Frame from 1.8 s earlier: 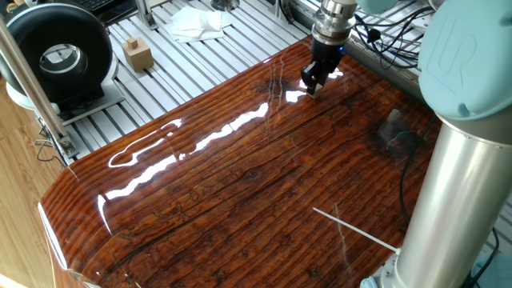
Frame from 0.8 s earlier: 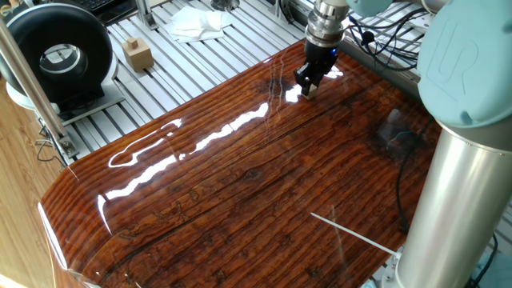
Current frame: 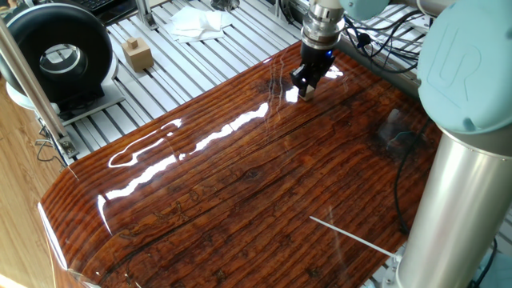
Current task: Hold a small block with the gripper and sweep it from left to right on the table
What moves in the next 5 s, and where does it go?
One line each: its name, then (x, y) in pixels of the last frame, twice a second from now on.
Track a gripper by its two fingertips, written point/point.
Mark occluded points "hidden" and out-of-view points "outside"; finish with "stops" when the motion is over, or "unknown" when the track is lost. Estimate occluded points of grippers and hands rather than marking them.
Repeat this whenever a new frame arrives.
small wooden block: (306, 94) (306, 94) (305, 95) (304, 95) (303, 96) (302, 97) (301, 98) (300, 98) stops
gripper: (304, 93)/(305, 93) (303, 94)/(304, 93) (302, 95)/(303, 94) (301, 96)/(301, 96) (299, 97)/(299, 97) stops

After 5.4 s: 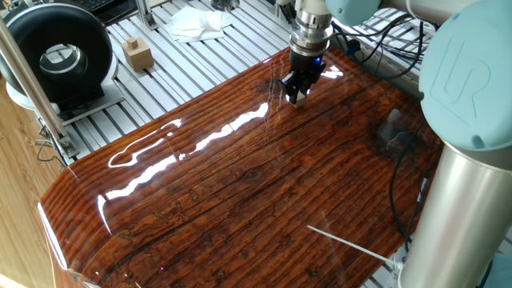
small wooden block: (297, 100) (294, 101) (290, 103) (285, 105) (284, 105) (286, 103) (290, 98) (291, 101) (291, 102) (291, 103) (286, 105)
gripper: (296, 100)/(296, 99) (295, 99)/(295, 99) (292, 101)/(293, 101) (284, 105)/(284, 105) (282, 106)/(283, 106) (286, 103)/(286, 103) (289, 99)/(290, 99) (290, 100)/(290, 100) (290, 102)/(290, 102) (289, 103)/(289, 103) (286, 104)/(287, 104)

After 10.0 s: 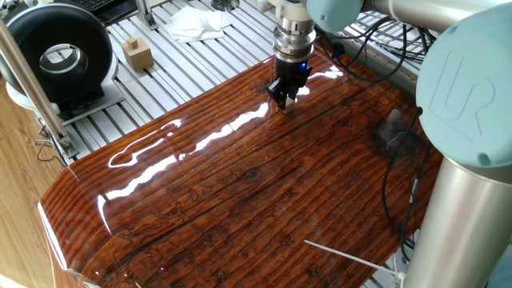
small wooden block: (286, 105) (283, 106) (278, 108) (275, 109) (273, 109) (273, 107) (273, 106) (274, 105) stops
gripper: (284, 105)/(285, 105) (283, 106)/(284, 106) (279, 108)/(279, 108) (274, 110)/(274, 110) (274, 109)/(274, 109) (273, 107)/(273, 107) (273, 106)/(273, 106) (272, 105)/(273, 105) (272, 105)/(272, 104) (276, 102)/(277, 102) (274, 101)/(274, 101)

